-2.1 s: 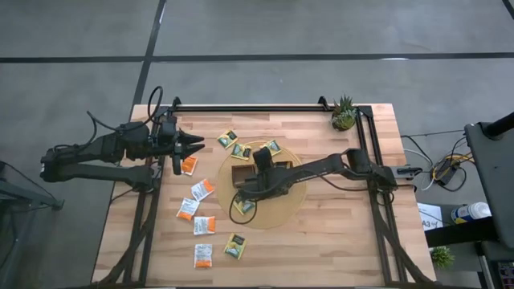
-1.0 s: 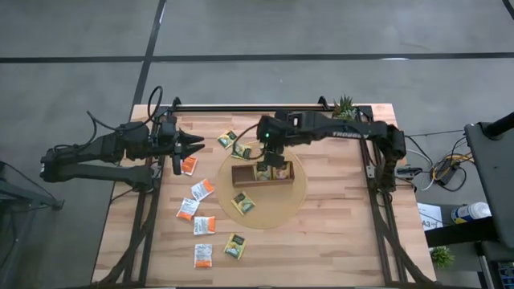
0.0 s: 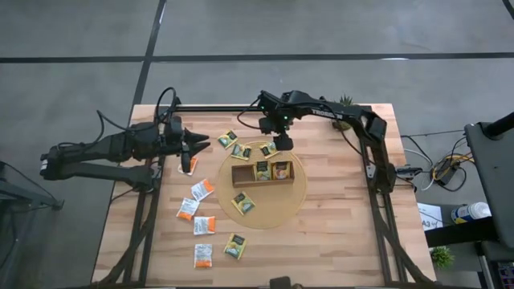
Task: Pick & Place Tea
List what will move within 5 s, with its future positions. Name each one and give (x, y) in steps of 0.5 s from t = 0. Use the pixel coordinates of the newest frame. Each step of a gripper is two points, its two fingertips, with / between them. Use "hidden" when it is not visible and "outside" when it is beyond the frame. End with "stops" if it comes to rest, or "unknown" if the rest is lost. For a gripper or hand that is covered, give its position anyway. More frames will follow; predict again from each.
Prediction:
yellow-green tea bag: (270, 149) (269, 149) (268, 149) (270, 146) (269, 144) (269, 144) (269, 144) (269, 144) (270, 142) (267, 134) hidden
robot's right gripper: (274, 142)/(272, 131) (274, 144)/(271, 135) (273, 147)/(270, 138) (275, 144)/(275, 144) (272, 136)/(272, 136) (273, 139)/(273, 134) (275, 148)/(273, 136) (277, 148)/(276, 137) (277, 143)/(277, 142) (274, 136)/(274, 136) (266, 120)/(266, 119)

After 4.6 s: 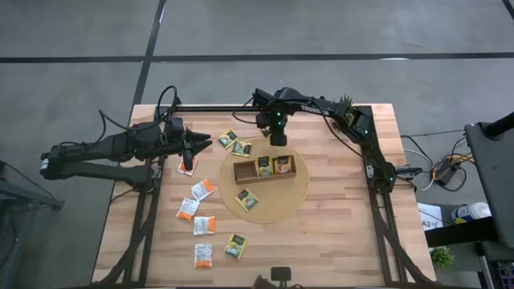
yellow-green tea bag: (267, 132) hidden hidden hidden (238, 112) (238, 115) (239, 118) (239, 119) (243, 132) (237, 152) (222, 169)
robot's left gripper: (210, 136)/(212, 140) (215, 131)/(217, 134) (222, 122)/(225, 125) (225, 121)/(230, 125) (229, 117)/(233, 122) (233, 116)/(238, 122) (235, 118)/(239, 122) (237, 120)/(237, 120) (235, 119)/(235, 119) (233, 158)/(233, 158) (215, 166)/(215, 166)
robot's right gripper: (273, 134)/(273, 133) (264, 116)/(264, 115) (254, 110)/(254, 109) (249, 113)/(249, 112) (246, 112)/(246, 111) (245, 114)/(245, 113) (242, 118)/(242, 117) (242, 120)/(242, 116) (250, 121)/(252, 106) (270, 113)/(275, 95) (267, 151)/(263, 136)

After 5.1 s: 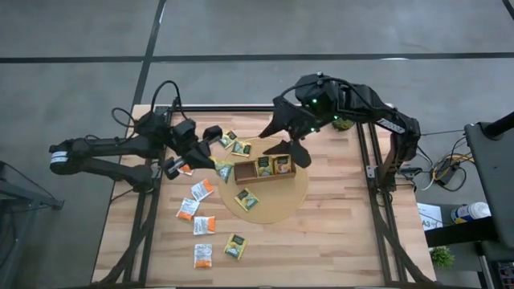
yellow-green tea bag: (222, 169) (231, 168) (234, 167) (237, 164) (238, 165) (238, 165) (238, 165) (239, 164) (239, 163) (240, 161) (241, 159)
robot's left gripper: (216, 165)/(216, 165) (225, 164)/(225, 164) (227, 165)/(227, 165) (230, 162)/(230, 162) (232, 163)/(232, 163) (232, 163)/(232, 163) (234, 159)/(232, 161) (234, 159)/(227, 165) (238, 155)/(231, 160) (236, 158)/(235, 158) (236, 158)/(236, 158)
robot's right gripper: (265, 154)/(261, 139) (256, 167)/(250, 158) (249, 166)/(243, 160) (248, 168)/(242, 162) (245, 167)/(241, 163) (244, 165)/(244, 165) (245, 165)/(245, 165) (246, 160)/(246, 160) (246, 159)/(246, 159) (246, 159)/(246, 159) (255, 156)/(252, 154)

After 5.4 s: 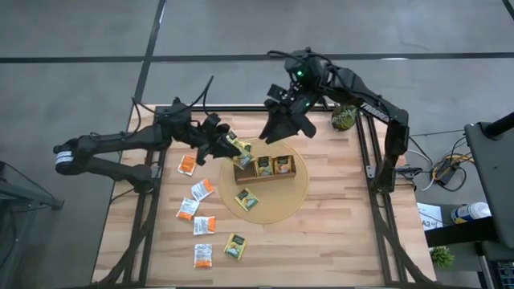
yellow-green tea bag: (243, 157) (253, 164) (262, 167) stops
robot's left gripper: (241, 153)/(241, 153) (255, 160)/(255, 160) (265, 167)/(265, 167) (268, 170)/(268, 170) (267, 165)/(267, 165) (266, 164)/(266, 164) (265, 162)/(265, 165) (268, 157)/(268, 160) (265, 163)/(265, 163) (264, 171)/(264, 171) (249, 175)/(249, 175)
robot's right gripper: (268, 143)/(263, 139) (274, 128)/(271, 122) (276, 129)/(273, 123) (277, 129)/(273, 123) stops

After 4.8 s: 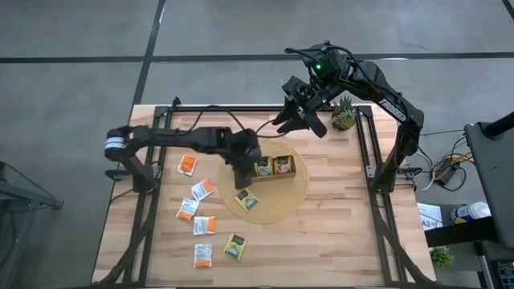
robot's left gripper: (256, 175)/(256, 175) (236, 183)/(236, 183) (238, 189)/(238, 189) (240, 182)/(242, 185) (240, 183)/(244, 188) (239, 184)/(243, 190) (239, 183)/(243, 189) (237, 187)/(242, 192) (238, 194)/(243, 200) stops
robot's right gripper: (278, 132)/(274, 125) (279, 135)/(276, 128) (294, 136)/(292, 128) (309, 144)/(308, 137) (315, 150)/(313, 144) (322, 154)/(322, 151) (326, 157)/(326, 157) (328, 150)/(328, 150) stops

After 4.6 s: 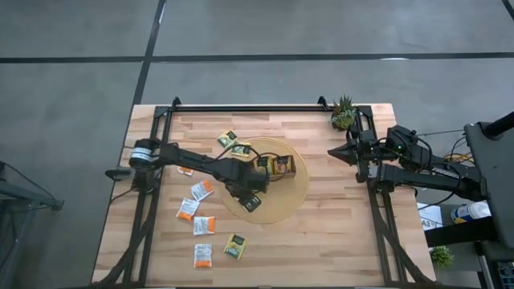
robot's left gripper: (239, 193)/(245, 199) (237, 195)/(243, 201) (238, 196)/(242, 201) (240, 197)/(240, 197) (250, 182)/(250, 182) (255, 155)/(255, 155) (257, 149)/(257, 149) (257, 152)/(257, 152) (262, 158)/(262, 158) stops
robot's right gripper: (328, 152)/(328, 152) (328, 152)/(328, 152) (328, 152)/(328, 152) (328, 152)/(328, 152) (329, 149)/(329, 149) (331, 147)/(331, 147) (330, 143)/(330, 143) stops

